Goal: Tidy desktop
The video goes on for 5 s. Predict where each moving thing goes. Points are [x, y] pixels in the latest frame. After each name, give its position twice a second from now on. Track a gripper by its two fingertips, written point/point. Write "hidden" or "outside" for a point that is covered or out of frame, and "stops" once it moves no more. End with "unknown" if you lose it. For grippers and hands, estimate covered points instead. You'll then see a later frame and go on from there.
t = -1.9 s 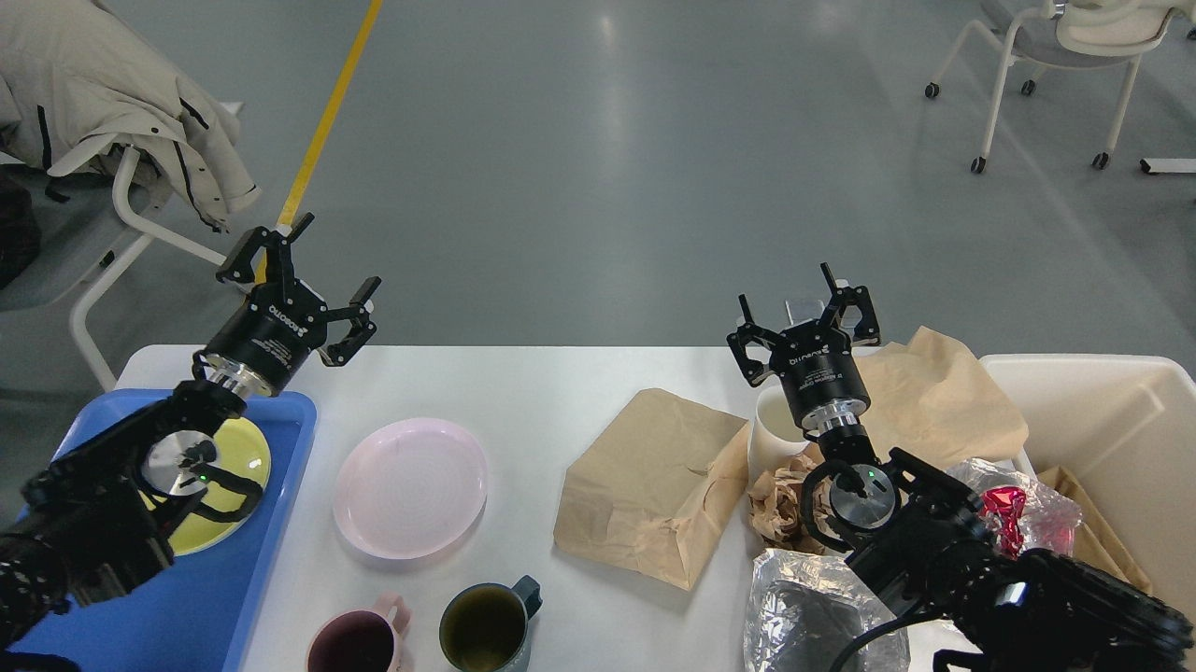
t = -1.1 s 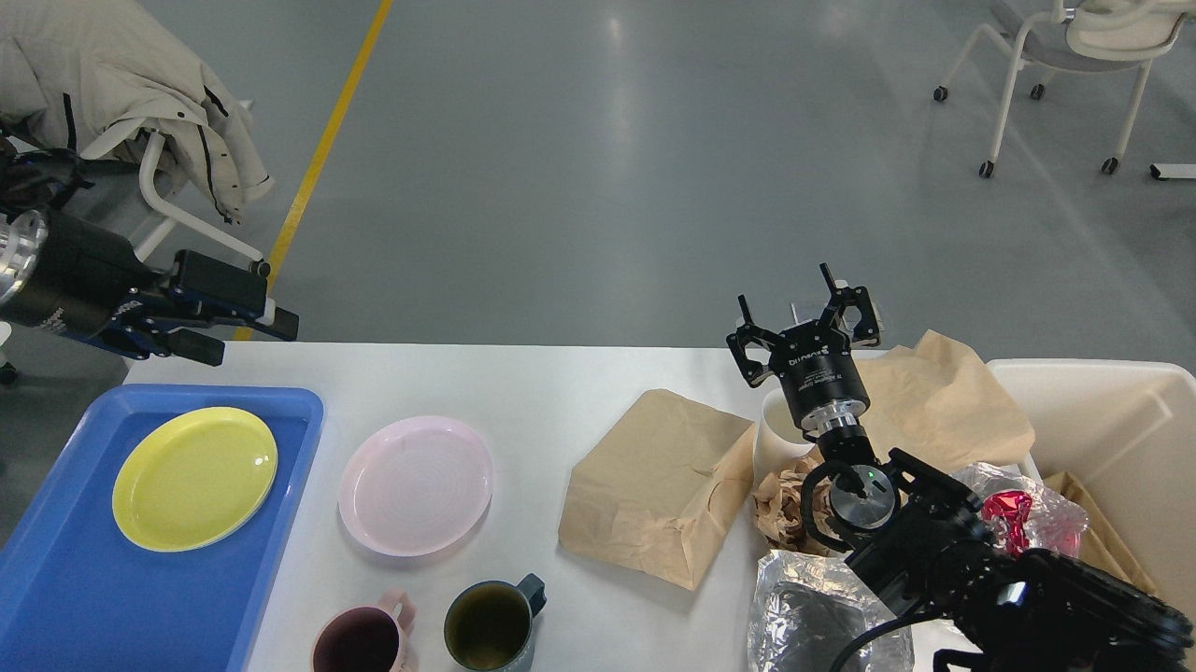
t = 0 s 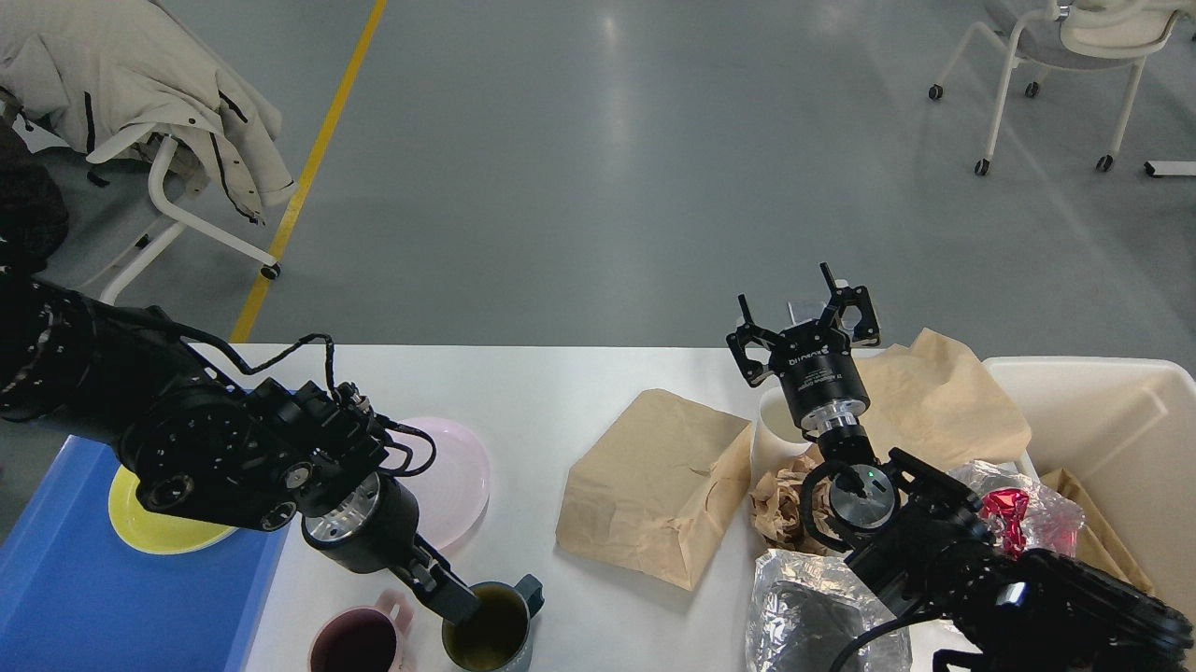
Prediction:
teal mug: [490, 629] [491, 630] [478, 621] [364, 474] [162, 355] [77, 474] [18, 584] [16, 610] [24, 613] stops
robot's left gripper: [472, 598]/[433, 554] [496, 624]/[477, 597] [465, 594]/[465, 594] [425, 397]/[425, 397] [122, 329]/[122, 329] [29, 538]/[29, 538] outside outside [43, 536]/outside [202, 149]/[140, 109] [378, 422]/[320, 391]

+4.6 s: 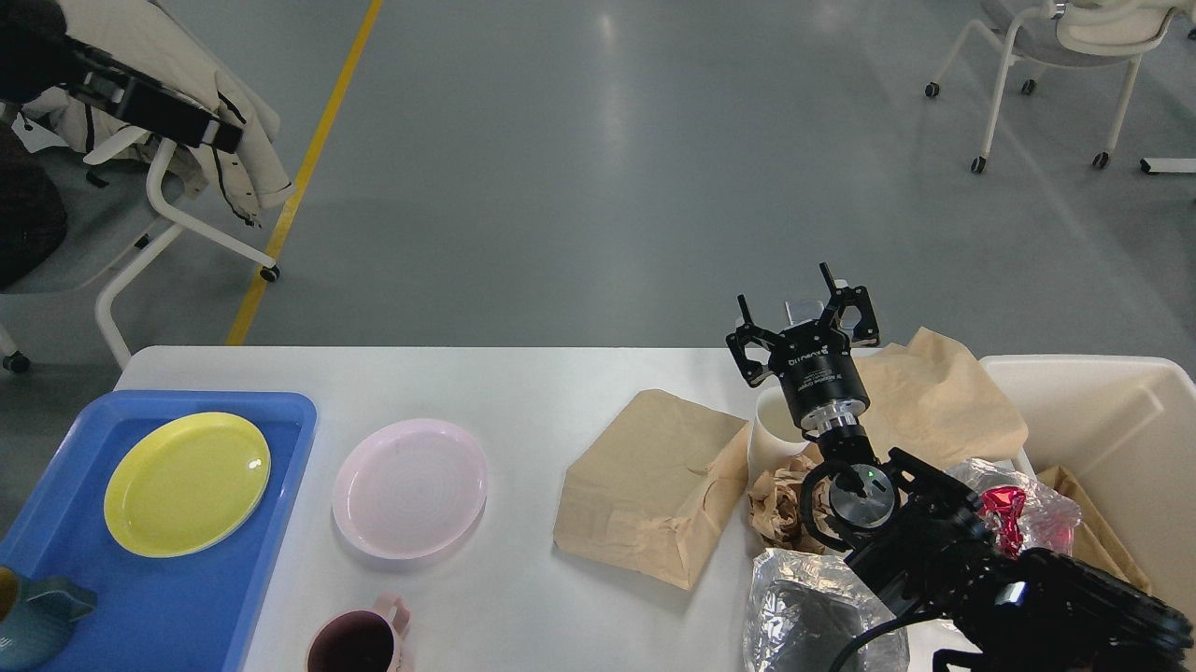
pink mug: [363, 644] [363, 644] [360, 636] [356, 622] [352, 609] [300, 375] [88, 512] [101, 605] [166, 616] stops
robot's left gripper: [294, 159]/[233, 128] [365, 475]/[307, 440] [319, 630]/[276, 582] [352, 639]/[341, 625] [331, 600]/[331, 600] [285, 330]/[285, 330] [51, 488]/[51, 488] [79, 578]/[79, 578] [166, 607]/[126, 568] [195, 354]/[141, 316] [364, 321]/[314, 281]

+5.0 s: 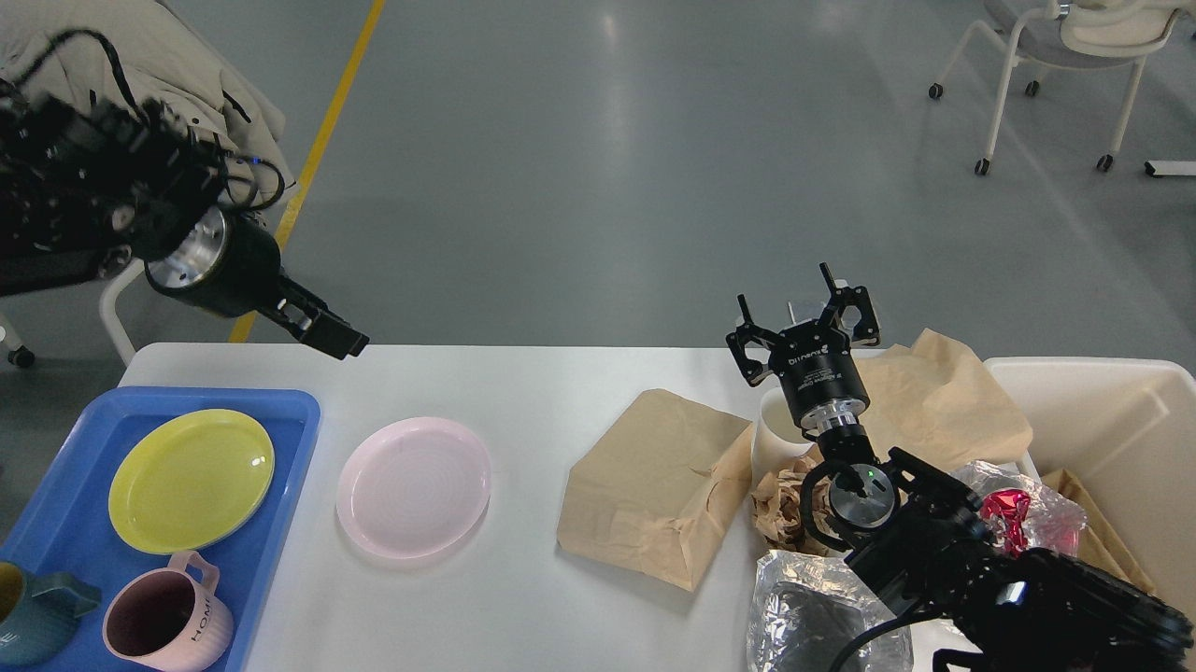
pink plate: [413, 487] [413, 487] [413, 487] [412, 487] [409, 487] [414, 472] [352, 327] [175, 380] [163, 469] [170, 487] [174, 475]
robot's left gripper: [364, 329]/[315, 289] [352, 446]/[302, 416] [361, 469]/[306, 453] [366, 487]/[320, 476] [352, 489]/[346, 488] [354, 460]/[354, 460] [292, 244]/[292, 244] [82, 350]/[82, 350] [88, 434]/[88, 434] [105, 453]/[88, 448] [124, 448]/[62, 433]

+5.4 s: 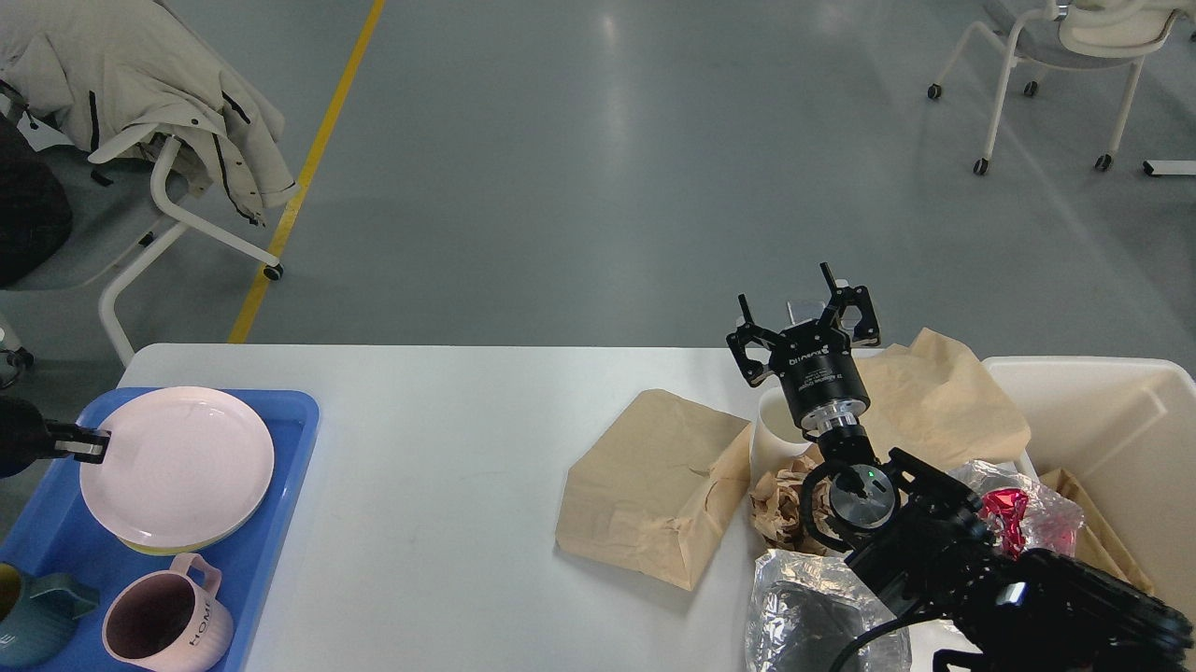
robot's left gripper: [130, 441]/[55, 424] [132, 437]/[57, 421] [138, 429]/[68, 412] [138, 431]/[63, 411] [121, 418]/[99, 413] [138, 426]/[66, 407] [82, 422]/[82, 422] [101, 414]/[16, 405] [204, 388]/[137, 390] [253, 249]/[235, 303] [179, 140]/[226, 215]

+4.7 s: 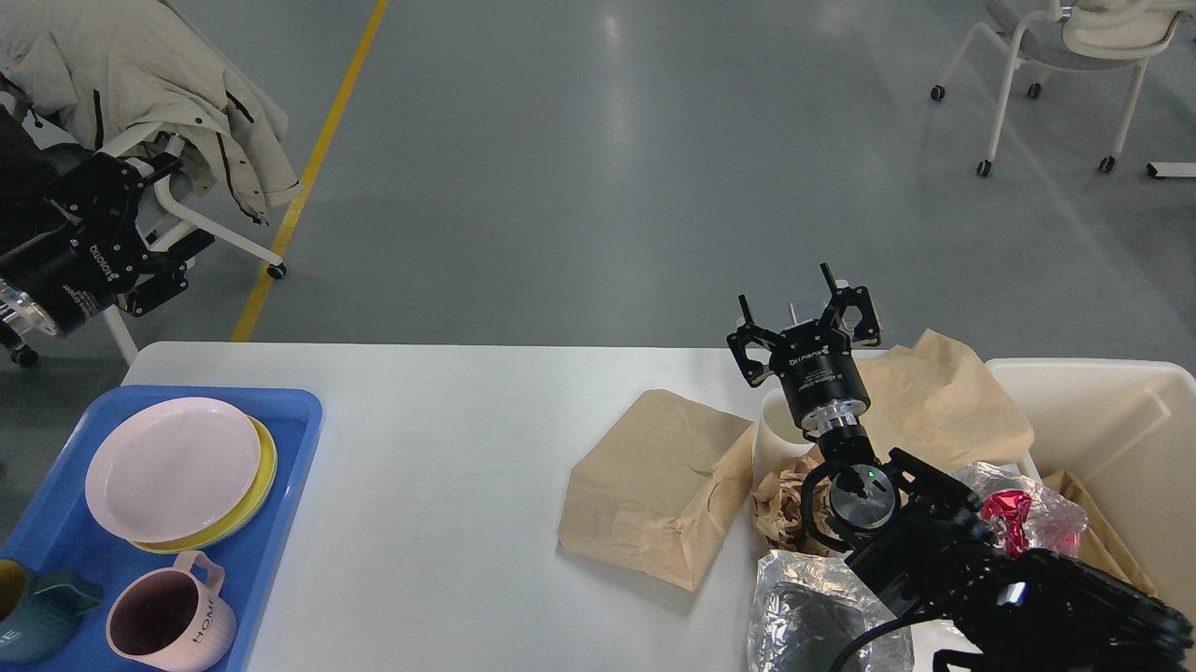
robot's left gripper: [188, 163]/[210, 233] [219, 138]/[276, 210] [254, 116]/[321, 182] [285, 100]/[351, 166] [295, 201]/[354, 259] [311, 267]/[373, 316] [301, 264]/[365, 311] stops
robot's right gripper: [814, 258]/[740, 288] [814, 258]/[740, 288] [813, 258]/[740, 288] [814, 258]/[740, 288] [814, 258]/[740, 288] [814, 258]/[740, 288] [814, 258]/[741, 288] [814, 258]/[740, 288] [812, 258]/[738, 288] [749, 124]/[670, 164] outside/[729, 7]

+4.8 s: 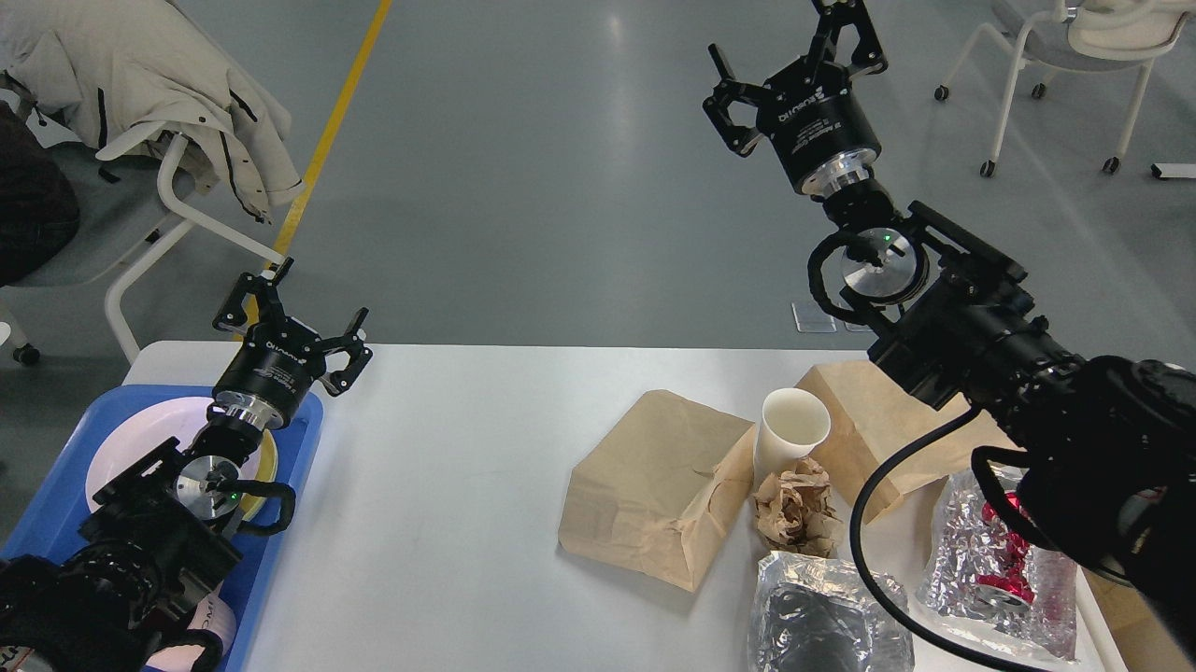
robot's right gripper: outside/[708, 35] outside outside/[756, 55] [853, 394]/[950, 387] [874, 409]/[970, 413] [710, 440]/[794, 469] [604, 494]/[682, 525] [605, 503]/[680, 533] [634, 484]/[702, 516] [646, 498]/[696, 519] [642, 521]/[707, 554]

